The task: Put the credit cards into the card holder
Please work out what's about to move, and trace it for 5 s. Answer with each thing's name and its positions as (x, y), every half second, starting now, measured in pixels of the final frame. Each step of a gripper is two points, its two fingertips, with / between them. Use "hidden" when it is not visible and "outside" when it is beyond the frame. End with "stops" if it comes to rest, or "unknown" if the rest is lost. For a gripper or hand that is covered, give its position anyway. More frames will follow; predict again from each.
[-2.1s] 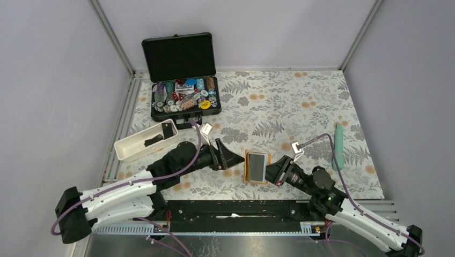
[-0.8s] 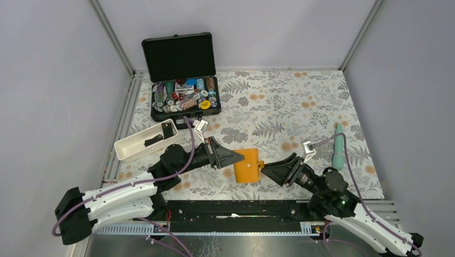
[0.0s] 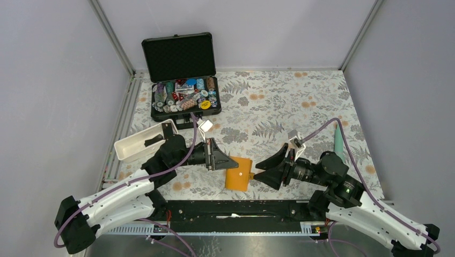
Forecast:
orange card holder: (238, 174) (236, 180) (234, 179) (233, 172) (235, 167) (238, 164) (240, 162) (242, 161) (239, 163) (236, 164) (235, 165)
robot's left gripper: (238, 164)/(238, 164) (237, 170)/(237, 170) (236, 171)/(236, 171) (228, 160)/(229, 161) (229, 154)/(230, 155) (236, 156)/(237, 156) (235, 156)/(241, 158) (241, 165)/(243, 167) (240, 167)/(241, 167) (234, 166)/(236, 166) (234, 170)/(236, 170)
robot's right gripper: (253, 176)/(255, 166) (250, 183)/(251, 175) (248, 187)/(248, 183) (251, 187)/(252, 175) (243, 180)/(246, 174) (242, 174)/(244, 171) (244, 171)/(244, 171) (246, 170)/(246, 170) (244, 173)/(244, 173) (251, 167)/(257, 163) (247, 166)/(252, 164)

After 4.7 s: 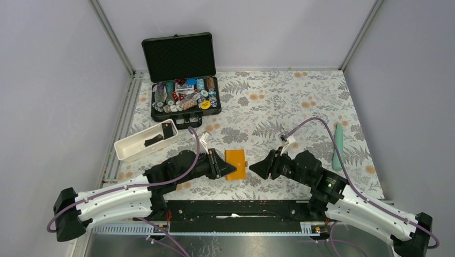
orange card holder: (235, 164) (235, 167) (236, 168) (234, 166) (235, 165) (235, 166) (235, 167) (235, 167) (234, 169) (231, 172) (228, 175)
robot's left gripper: (234, 168)/(236, 168) (234, 170)/(236, 170) (235, 171)/(236, 171) (233, 170)/(235, 170) (235, 169)/(237, 169) (235, 169)/(237, 169) (235, 170)/(237, 170) (234, 171)/(236, 171) (233, 172)/(235, 172) (230, 175)/(232, 175) (228, 178)/(230, 178)
robot's right gripper: (250, 166)/(255, 164) (246, 165)/(250, 164) (247, 165)/(247, 164) (248, 164)/(248, 164) (244, 163)/(244, 163) (242, 164)/(242, 164) (241, 165)/(241, 165) (240, 166)/(240, 166) (239, 167)/(239, 167) (235, 170)/(235, 170) (232, 174)/(232, 174)

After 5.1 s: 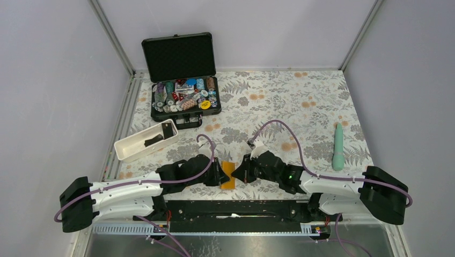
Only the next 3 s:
orange card holder: (227, 175) (225, 177) (224, 179) (223, 180) (224, 175) (225, 167) (227, 159)
robot's left gripper: (227, 178)/(230, 178) (226, 181)/(228, 180) (225, 182)/(227, 182) (223, 183)/(225, 183) (228, 165)/(229, 164) (224, 161)/(229, 160) (194, 146)/(210, 139)
robot's right gripper: (231, 174)/(231, 174) (229, 177)/(229, 177) (228, 178)/(228, 178) (226, 179)/(226, 179) (230, 169)/(239, 166) (250, 153)/(266, 150) (267, 150)/(286, 150)

